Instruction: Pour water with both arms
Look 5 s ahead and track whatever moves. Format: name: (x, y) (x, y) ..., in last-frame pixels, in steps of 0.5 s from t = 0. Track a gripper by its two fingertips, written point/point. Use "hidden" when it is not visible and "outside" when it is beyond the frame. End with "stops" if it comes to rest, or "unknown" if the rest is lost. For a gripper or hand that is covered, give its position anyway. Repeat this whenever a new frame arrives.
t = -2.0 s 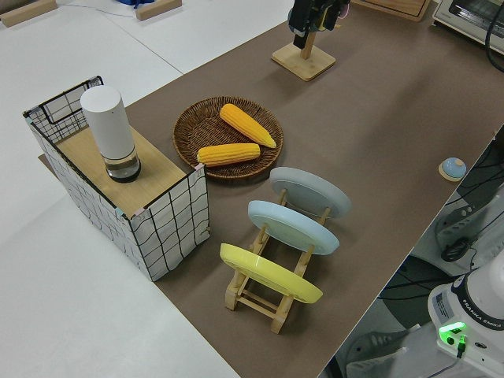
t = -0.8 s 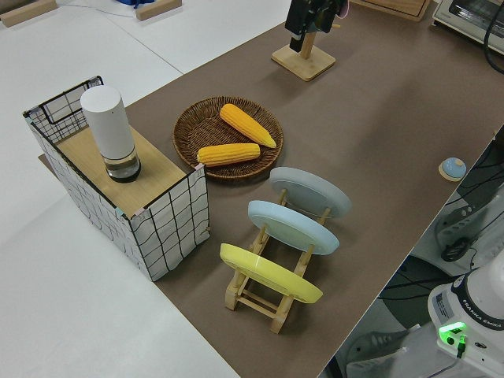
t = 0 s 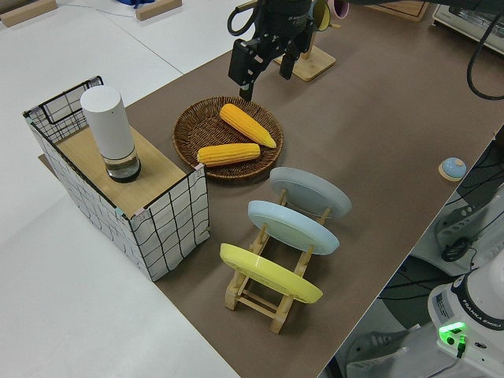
robot's left gripper: (281, 80)/(245, 100) (256, 100)/(215, 121) (226, 114)/(181, 137) (181, 116)/(132, 142) (148, 111)/(100, 137) (136, 120)/(91, 147) (135, 122)/(92, 149) (134, 126)/(92, 154) (134, 129)/(94, 157) (134, 131)/(95, 158) (126, 135)/(99, 154)
robot's right gripper: outside outside outside outside outside outside/(347, 1) outside outside outside stops

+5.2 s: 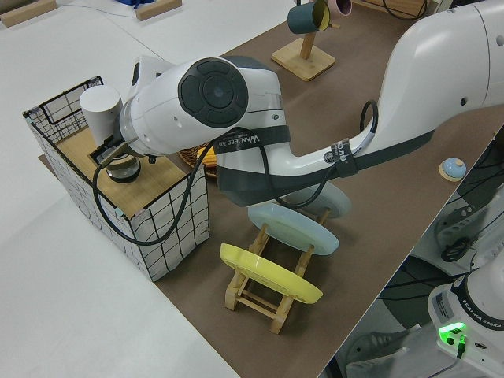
white bottle with clear base: (111, 134) (111, 134) (111, 134) (110, 130) (107, 123) (106, 120) (106, 119) (108, 113) (114, 97) (120, 80) (156, 63)
robot's left gripper: (126, 135)/(99, 154) (126, 135)/(99, 154) (126, 135)/(99, 154) (125, 134)/(99, 153) (121, 123)/(94, 143) (121, 122)/(93, 141) (121, 120)/(93, 139) (125, 115)/(97, 134) (128, 104)/(100, 124) (141, 72)/(111, 93) (166, 48)/(138, 68)

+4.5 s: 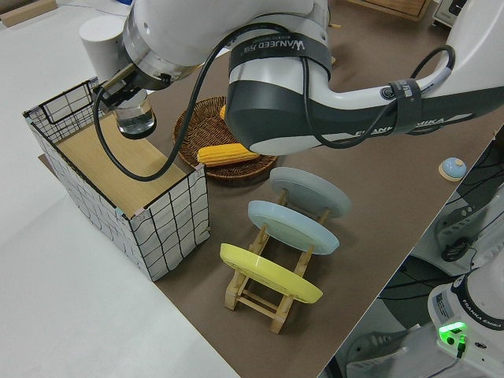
white bottle with clear base: (121, 79) (159, 62) (197, 45) (232, 35) (260, 44) (293, 60) (310, 68) (315, 71) (319, 73) (324, 77) (329, 80)
pink mug: hidden hidden hidden hidden hidden (348, 87) (347, 93) (344, 105) (341, 117) stops
robot's left gripper: (142, 69)/(112, 90) (168, 48)/(140, 67) (206, 44)/(182, 62) (249, 39)/(230, 57) (284, 52)/(270, 69) (306, 66)/(293, 82) (319, 76)/(307, 92) (324, 77)/(312, 93) (324, 78)/(312, 94) (324, 79)/(312, 94) (331, 83)/(319, 98)
robot's right gripper: outside outside (401, 4)/(400, 5) (400, 21)/(399, 21) (385, 43)/(384, 43) (362, 72)/(361, 72) (355, 92)/(354, 92) (347, 108)/(346, 109) (351, 109)/(342, 112) (357, 97)/(340, 101) (367, 78)/(350, 86)

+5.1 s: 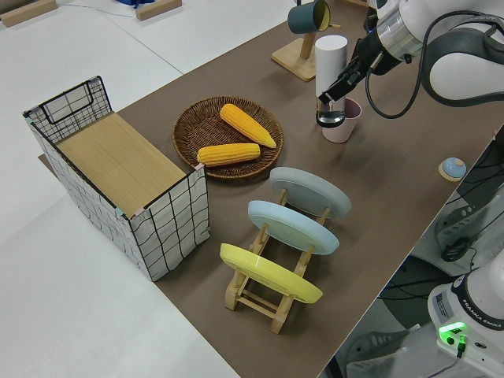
white bottle with clear base: (331, 81) (343, 89) (357, 97) (371, 104) (382, 109) (382, 118) (380, 120) stops
robot's left gripper: (334, 85)/(322, 100) (345, 94)/(333, 108) (360, 101)/(347, 115) (376, 108)/(363, 121) (388, 114)/(375, 126) (388, 124)/(375, 135) stops
robot's right gripper: (370, 70)/(354, 79) (383, 17)/(375, 30) outside outside outside outside outside outside stops

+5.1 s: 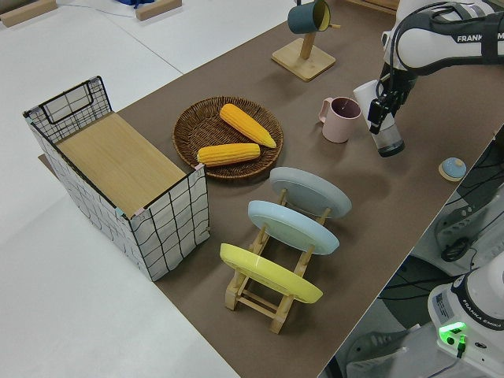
white bottle with clear base: (379, 118) (380, 120) (380, 120) (380, 120) (380, 118) (380, 110) (365, 107) (349, 104) (324, 78) (292, 31) (235, 54)
robot's left gripper: (386, 122)/(374, 133) (388, 123)/(376, 134) (388, 123)/(376, 134) (387, 124)/(376, 135) (388, 124)/(376, 134) (388, 115)/(376, 126) (386, 114)/(375, 127) (361, 110)/(351, 124) (324, 76)/(314, 92) (273, 24)/(260, 40) (206, 57)/(185, 76)

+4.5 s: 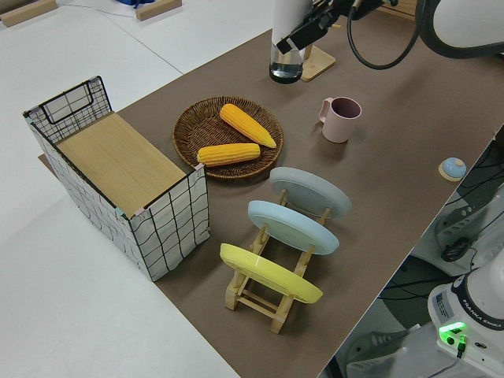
white bottle with clear base: (290, 28) (231, 56) (172, 84) (117, 111) (115, 124) (113, 133) (113, 137) stops
robot's left gripper: (267, 23)/(253, 39) (203, 61)/(181, 80) (153, 87)/(125, 107) (133, 114)/(104, 133) (129, 131)/(102, 150) (128, 136)/(102, 155) (128, 140)/(100, 161) (132, 130)/(92, 160) (139, 139)/(97, 170) (172, 143)/(133, 176) (220, 101)/(184, 131)

